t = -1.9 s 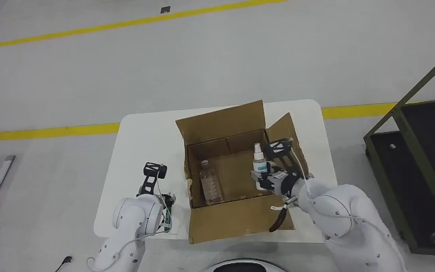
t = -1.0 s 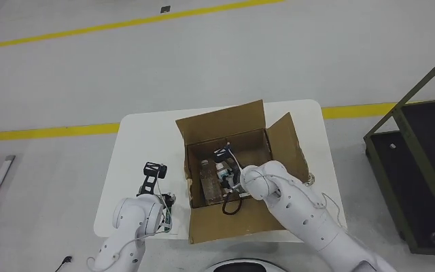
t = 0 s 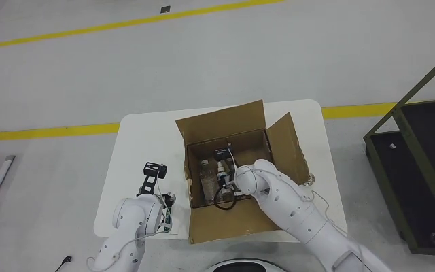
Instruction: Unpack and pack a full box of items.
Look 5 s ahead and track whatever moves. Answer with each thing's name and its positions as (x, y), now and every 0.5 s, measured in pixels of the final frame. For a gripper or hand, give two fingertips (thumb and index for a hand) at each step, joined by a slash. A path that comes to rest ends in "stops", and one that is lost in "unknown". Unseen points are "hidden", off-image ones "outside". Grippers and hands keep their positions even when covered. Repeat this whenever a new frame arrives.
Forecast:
white spray bottle: (224, 179) (239, 175) (238, 175) (236, 176) (234, 176) (231, 177) stops
robot's right gripper: (214, 183)/(232, 178) (232, 152)/(238, 150) (311, 135)/(311, 134) (355, 176)/(356, 176) (328, 195)/(328, 194) (329, 186)/(329, 186) (314, 176)/(315, 175) (305, 180)/(318, 174) (302, 179)/(316, 174) (299, 180)/(312, 174) (299, 179)/(310, 175)

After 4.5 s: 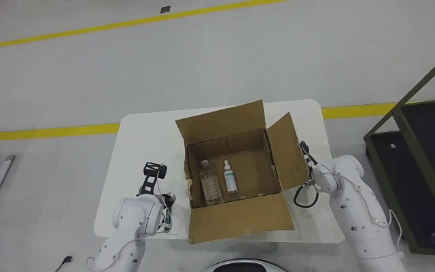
round metal flange: hidden hidden hidden (332, 139) (306, 131) (249, 156) hidden hidden hidden (242, 181) (242, 181)
robot's right gripper: (299, 180)/(312, 174) (299, 179)/(310, 175) (303, 174)/(310, 171) (328, 138)/(337, 135) (302, 131)/(310, 126) (246, 157)/(252, 152) (234, 180)/(239, 175) (237, 177)/(243, 172) (231, 180)/(245, 169) (248, 140)/(277, 123) (289, 154)/(322, 144)

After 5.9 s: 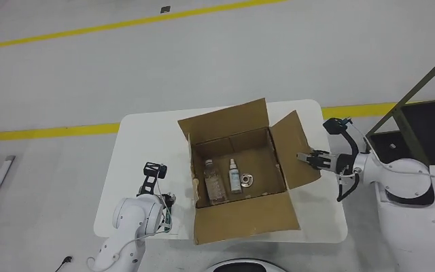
robot's left gripper: (139, 192)/(177, 200) (139, 192)/(177, 200) (139, 192)/(177, 200) (139, 192)/(177, 200) (139, 192)/(177, 200) (140, 192)/(177, 200) (144, 193)/(173, 198) (139, 192)/(177, 200) (147, 200)/(182, 211) (149, 202)/(182, 215) (149, 202)/(182, 215)
robot's right gripper: (296, 156)/(296, 156) (301, 153)/(308, 151) (319, 145)/(348, 132) (335, 137)/(335, 137) (335, 137)/(335, 137) (335, 137)/(335, 137) (327, 141)/(344, 134) (324, 142)/(363, 128) (340, 130)/(367, 123) (352, 126)/(353, 126) (352, 126)/(352, 125)

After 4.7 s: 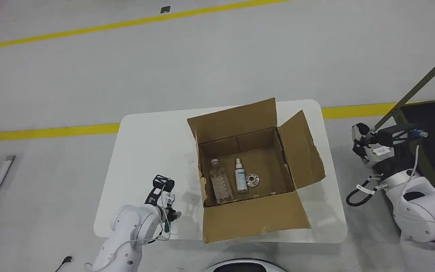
robot's left gripper: (149, 202)/(182, 215) (149, 202)/(182, 215) (149, 202)/(182, 215) (158, 205)/(175, 212) (149, 204)/(182, 216) (151, 210)/(184, 216) (152, 211)/(185, 218) (157, 213)/(181, 217) (158, 213)/(181, 217) (160, 214)/(181, 218) (162, 215)/(179, 218)
robot's right gripper: (352, 126)/(352, 125) (352, 126)/(352, 125) (352, 126)/(352, 125) (335, 135)/(375, 124) (338, 134)/(376, 124) (357, 127)/(357, 127) stops

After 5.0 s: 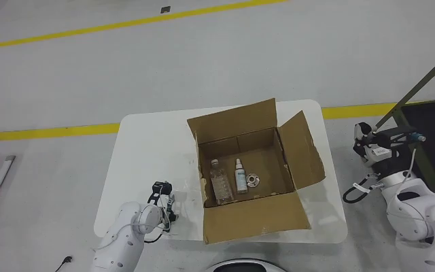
green-handled adjustable wrench: (168, 213) (168, 213) (168, 212) (168, 212) (169, 212) (169, 212) (169, 212) (169, 212) (169, 213) (170, 211) (165, 200)
robot's left gripper: (162, 215)/(179, 218) (159, 215)/(181, 219) (163, 214)/(178, 217) (169, 214)/(169, 214) (157, 208)/(180, 216) (156, 211)/(181, 220) (161, 214)/(177, 220) (162, 215)/(177, 220) (164, 215)/(176, 220) (169, 216)/(170, 216) (165, 205)/(166, 206)

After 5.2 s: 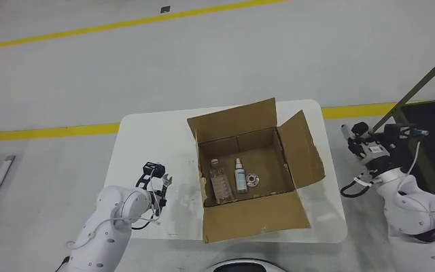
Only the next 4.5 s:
white spray bottle: (241, 176) (241, 176) (241, 176) (235, 177) (228, 179) (222, 180) (217, 181) (215, 180) stops
round metal flange: (252, 180) (252, 180) (252, 180) (246, 181) (239, 183) (234, 185) (228, 186) (226, 186) stops
open cardboard box: (250, 169) (250, 169) (250, 169) (241, 171) (231, 173) (226, 174) (221, 175) (218, 174) stops
clear plastic bottle: (220, 182) (220, 182) (220, 182) (214, 183) (207, 184) (202, 184) (197, 185) (195, 184) stops
green-handled adjustable wrench: (162, 194) (160, 190) (159, 188) (159, 188) (157, 182) (154, 172) (150, 162) (153, 145) (172, 148) (186, 155)
robot's left gripper: (162, 199)/(163, 199) (159, 192)/(160, 192) (159, 192)/(160, 192) (159, 192)/(160, 192) (159, 192)/(160, 192) (159, 188)/(160, 188) (150, 168)/(152, 168) (149, 148)/(150, 148) (180, 159)/(181, 159) (182, 160)/(183, 160)
robot's right gripper: (340, 126)/(356, 125) (311, 141)/(335, 138) (303, 144)/(325, 142) (295, 151)/(298, 152) (281, 157)/(281, 157) (281, 163)/(281, 163) (276, 165)/(276, 165) (274, 163)/(274, 163) (272, 162)/(272, 162) (269, 162)/(274, 166)

